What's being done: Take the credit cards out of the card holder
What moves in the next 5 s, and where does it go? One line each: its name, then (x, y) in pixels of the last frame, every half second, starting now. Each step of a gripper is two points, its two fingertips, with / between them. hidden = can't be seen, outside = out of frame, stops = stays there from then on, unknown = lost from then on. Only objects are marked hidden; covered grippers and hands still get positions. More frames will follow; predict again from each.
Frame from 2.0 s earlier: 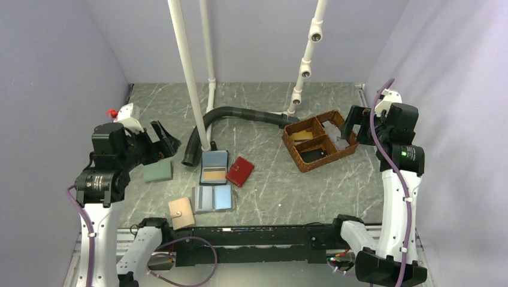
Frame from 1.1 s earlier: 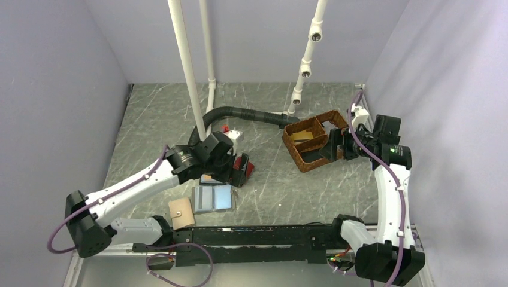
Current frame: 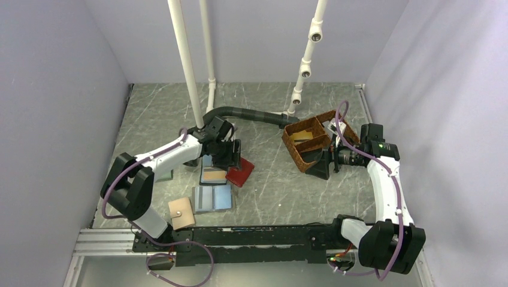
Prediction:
red card holder: (240, 171) (240, 171) (247, 171) (258, 173) (259, 178) (272, 186) (262, 184) (251, 182) stops
robot's left gripper: (227, 169)/(240, 169) (227, 174)/(237, 174) (236, 174)/(236, 174) (256, 172)/(256, 172) (253, 180)/(253, 180) (267, 188)/(267, 188) (247, 177)/(247, 177) (240, 178)/(240, 178) (247, 188)/(256, 195) (242, 171)/(257, 174) (244, 180)/(253, 182)
robot's right gripper: (306, 170)/(315, 158) (306, 170)/(314, 158) (306, 170)/(314, 159) (305, 171)/(313, 160) (305, 173)/(314, 161) (307, 172)/(317, 162) (308, 173)/(318, 163) (308, 173)/(319, 163) (308, 172)/(319, 163) (301, 179)/(308, 166) (296, 178)/(303, 165)

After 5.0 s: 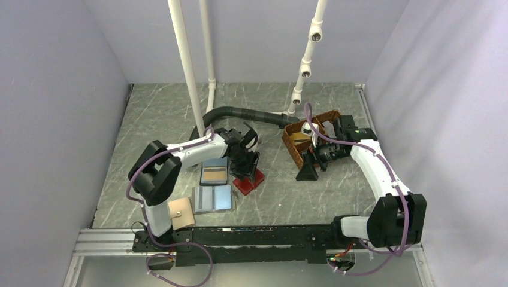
red card holder: (248, 182) (250, 182) (252, 182) (255, 183) (259, 183) stops
robot's left gripper: (244, 180)/(253, 182) (249, 179)/(254, 180) (252, 181)/(255, 181) (257, 183)/(257, 183) (255, 179)/(258, 179) (249, 187)/(249, 187) (249, 186)/(249, 186) (247, 182)/(251, 181) stops
robot's right gripper: (296, 178)/(303, 165) (295, 179)/(302, 166) (295, 179)/(302, 166) (292, 182)/(297, 168) (279, 189)/(279, 171) (267, 188)/(268, 173) (261, 188)/(263, 173) (262, 181)/(262, 180) (265, 179)/(265, 179) stops

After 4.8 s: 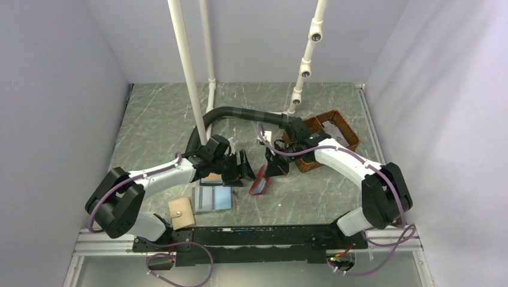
robot's left gripper: (243, 185)/(257, 179) (246, 188)/(255, 185) (251, 183)/(251, 183) (252, 183)/(252, 183) (246, 188)/(247, 187) (234, 178)/(241, 176) (254, 172)/(259, 170) (256, 180)/(261, 179) (245, 189)/(251, 188) (243, 189)/(249, 187) (243, 175)/(246, 174)
robot's right gripper: (265, 176)/(265, 175) (266, 174)/(266, 174) (277, 175)/(278, 175) (284, 182)/(286, 171) (267, 177)/(269, 174) (269, 179)/(272, 177) (259, 176)/(262, 175) (255, 180)/(256, 180) (261, 176)/(262, 175) (267, 175)/(271, 174) (267, 176)/(270, 175)

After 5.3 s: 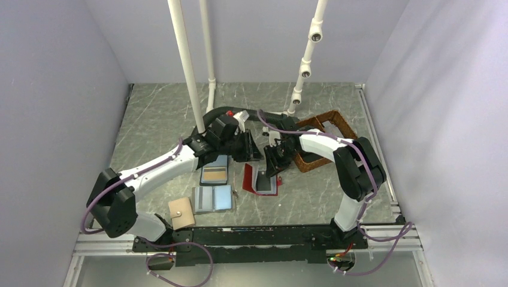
red card holder: (260, 180) (261, 181) (257, 183) (257, 183) (257, 183) (255, 186) (255, 186) (256, 186) (254, 187) stops
robot's left gripper: (260, 159)/(263, 158) (266, 173)/(269, 173) (252, 186)/(256, 185) (251, 187)/(258, 184) (252, 186)/(261, 182) (253, 188)/(258, 185) (255, 187)/(255, 187) (254, 187)/(256, 185) (250, 188)/(257, 184) (250, 190)/(255, 186) (252, 188)/(252, 188)
robot's right gripper: (266, 176)/(270, 175) (266, 176)/(270, 175) (266, 176)/(270, 175) (265, 176)/(270, 175) (267, 176)/(269, 176) (264, 176)/(264, 176) (263, 177)/(265, 176) (265, 179)/(266, 178) (264, 179)/(265, 179) stops

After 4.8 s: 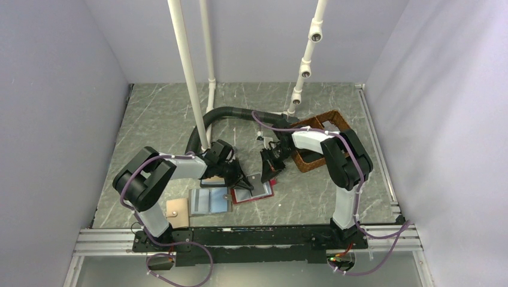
robot's left gripper: (252, 188)/(252, 188) (249, 187)/(249, 187) (244, 188)/(244, 188) (247, 187)/(249, 185) (247, 188)/(249, 187) (257, 183)/(258, 182) stops
robot's right gripper: (262, 182)/(262, 182) (262, 182)/(262, 182) (261, 182)/(262, 182) (264, 183)/(265, 183) (266, 181)/(268, 181) (268, 171)/(271, 169) (268, 177)/(270, 177) (268, 177)/(270, 177) (268, 177)/(271, 176) (269, 177)/(272, 176) (268, 178)/(268, 178)

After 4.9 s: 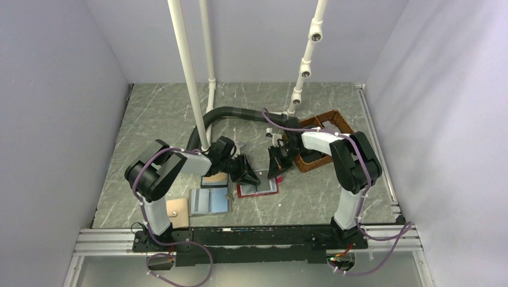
black credit card: (263, 181) (261, 181) (257, 182) (255, 182) (248, 179) (249, 171) (254, 169) (256, 169) (258, 170) (285, 154) (315, 136)
robot's left gripper: (256, 184)/(259, 181) (257, 182)/(257, 182) (252, 184)/(252, 184) (248, 184)/(248, 184) (241, 181)/(241, 181) (243, 170)/(243, 170) (248, 169)/(248, 169) (251, 170)/(251, 170) (246, 168)/(249, 168) (231, 152)/(247, 156) (234, 144)/(251, 151)
robot's right gripper: (268, 178)/(268, 178) (268, 178)/(269, 178) (265, 180)/(266, 179) (265, 180)/(266, 179) (267, 180)/(270, 179) (263, 167)/(267, 159) (266, 159)/(263, 145) (260, 163)/(255, 153) (258, 166)/(258, 166) (287, 151)/(287, 151) (318, 131)/(318, 131)

